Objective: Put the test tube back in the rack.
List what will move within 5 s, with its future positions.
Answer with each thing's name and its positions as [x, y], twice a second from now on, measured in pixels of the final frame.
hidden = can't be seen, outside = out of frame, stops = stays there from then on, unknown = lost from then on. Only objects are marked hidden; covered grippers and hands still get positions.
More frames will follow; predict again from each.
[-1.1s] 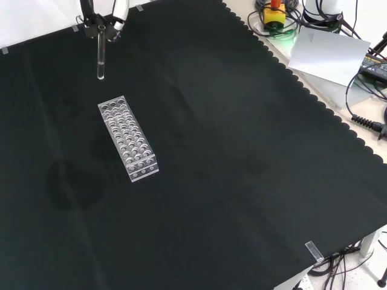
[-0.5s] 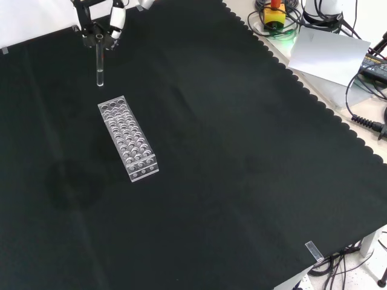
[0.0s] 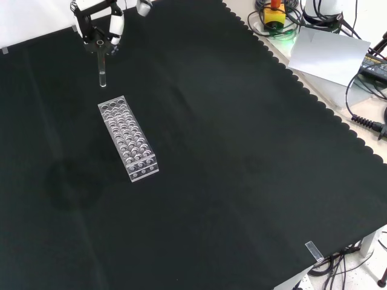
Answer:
clear test tube: [102, 64] [105, 69] [107, 76] [110, 83] [110, 86] [110, 87] [110, 89] [110, 93] [111, 98] [113, 100] [114, 103]
robot's hand: [104, 46] [106, 53] [108, 60] [110, 68] [111, 70] [111, 70] [110, 72] [109, 77] [110, 81] [114, 85] [118, 89]

